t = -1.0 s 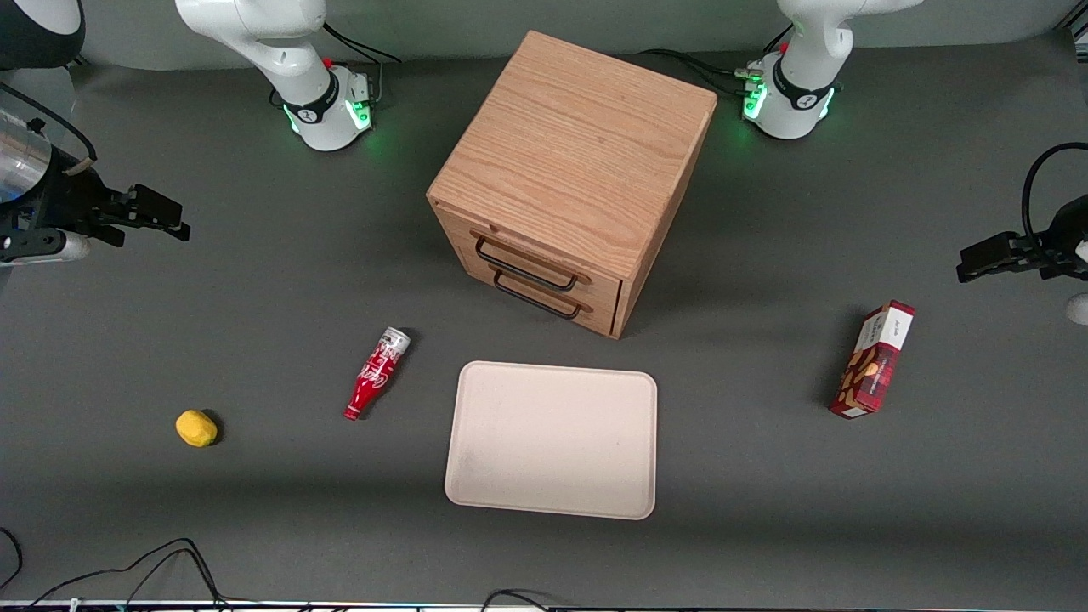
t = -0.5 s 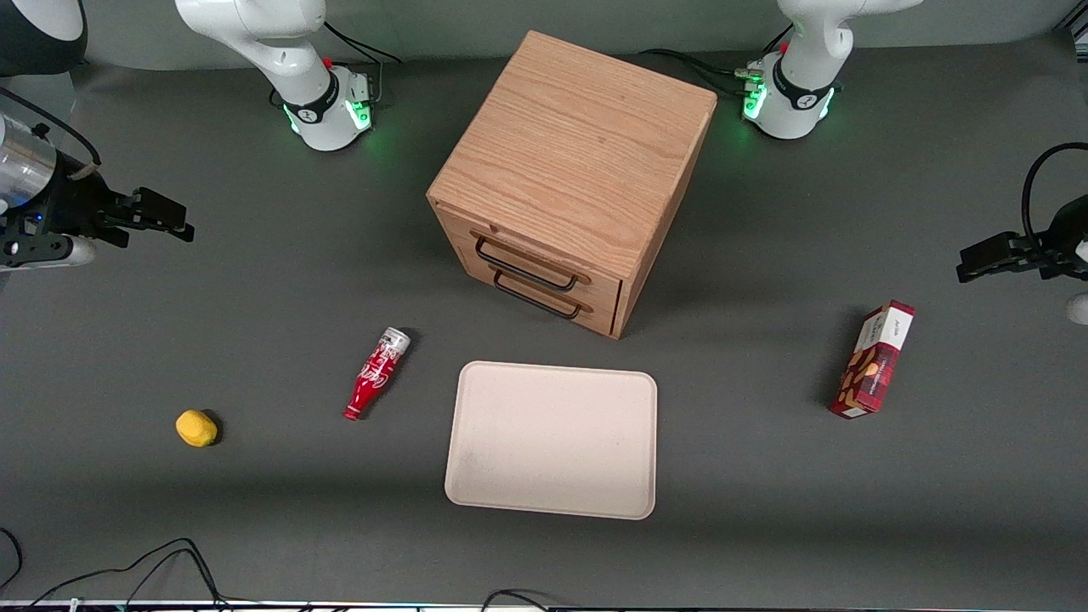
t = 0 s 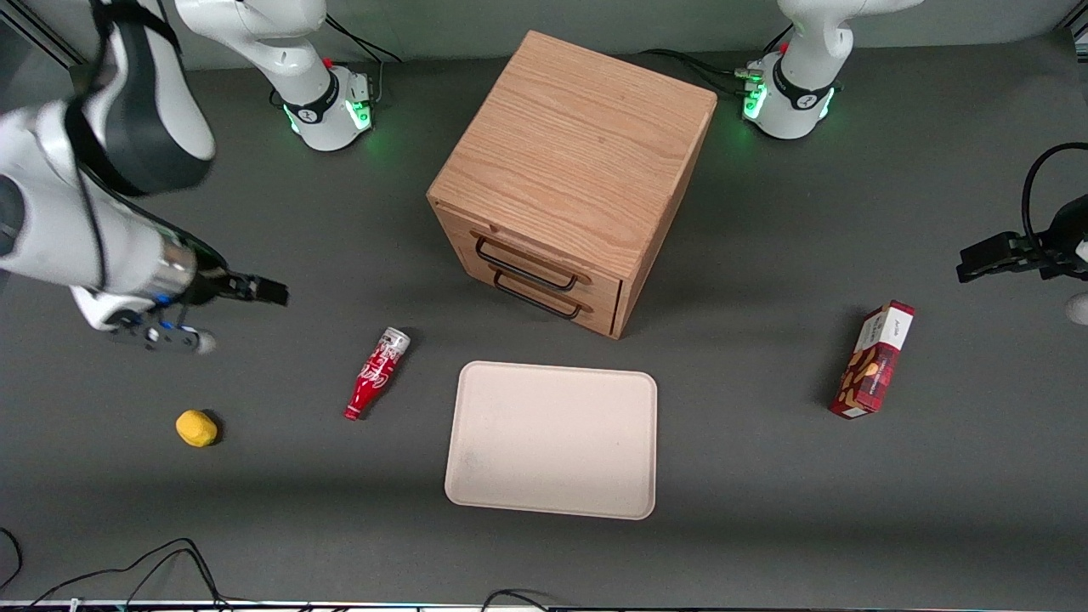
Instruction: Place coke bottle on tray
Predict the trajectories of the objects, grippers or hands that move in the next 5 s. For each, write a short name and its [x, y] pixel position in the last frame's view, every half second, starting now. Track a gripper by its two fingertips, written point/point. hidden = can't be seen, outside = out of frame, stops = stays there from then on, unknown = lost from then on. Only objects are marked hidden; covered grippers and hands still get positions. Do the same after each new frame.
red coke bottle: [377, 372] [377, 372] [377, 372] [377, 372] [377, 372] [377, 372] [377, 372] [363, 365] [338, 354] [313, 342] [366, 371]
gripper: [231, 291]/[284, 298] [336, 346]/[378, 365] [354, 359]/[392, 381] [359, 358]/[396, 380] [360, 359]/[397, 380] [362, 359]/[396, 380] [370, 364]/[391, 377] [357, 363]/[379, 376] [276, 297]/[305, 313] [240, 282]/[272, 297] [382, 379]/[412, 388]

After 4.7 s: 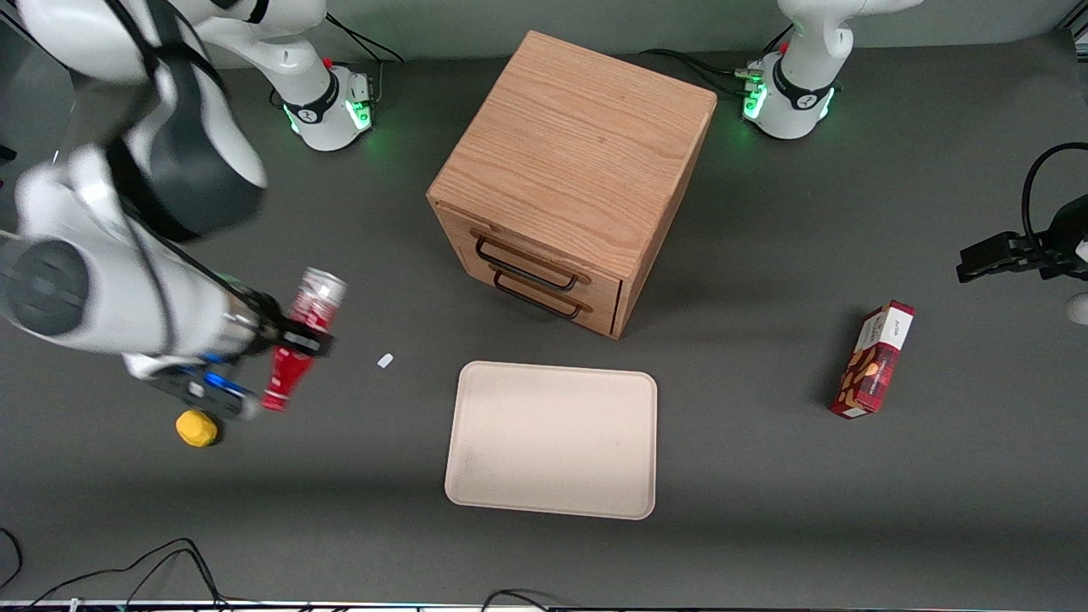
red coke bottle: [303, 337] [413, 397] [450, 417] [464, 424] [476, 430] stops
gripper: [294, 326]/[326, 339] [419, 399]/[449, 407] [448, 430]/[474, 436] [460, 427]/[487, 431] [464, 426]/[490, 427] [464, 425]/[490, 426] [455, 424]/[497, 427] [453, 424]/[499, 427] [452, 426]/[498, 429] [426, 415]/[475, 420] [329, 357]/[386, 368]

